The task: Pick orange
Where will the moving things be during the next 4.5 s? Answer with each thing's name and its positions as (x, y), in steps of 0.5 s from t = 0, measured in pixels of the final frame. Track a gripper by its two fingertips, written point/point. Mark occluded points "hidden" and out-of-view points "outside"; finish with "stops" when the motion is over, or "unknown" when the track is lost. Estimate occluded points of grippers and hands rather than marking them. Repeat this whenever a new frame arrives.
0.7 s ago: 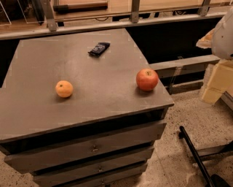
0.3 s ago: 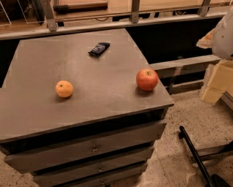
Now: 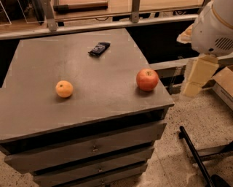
robot gripper: (186, 98)/(178, 39) (140, 98)/(126, 39) (106, 99)/(85, 42) (104, 99)/(84, 43) (99, 99)/(83, 45) (90, 99)/(78, 51) (76, 102)/(66, 63) (69, 104)/(59, 71) (64, 99)/(58, 80) (62, 96)/(56, 81)

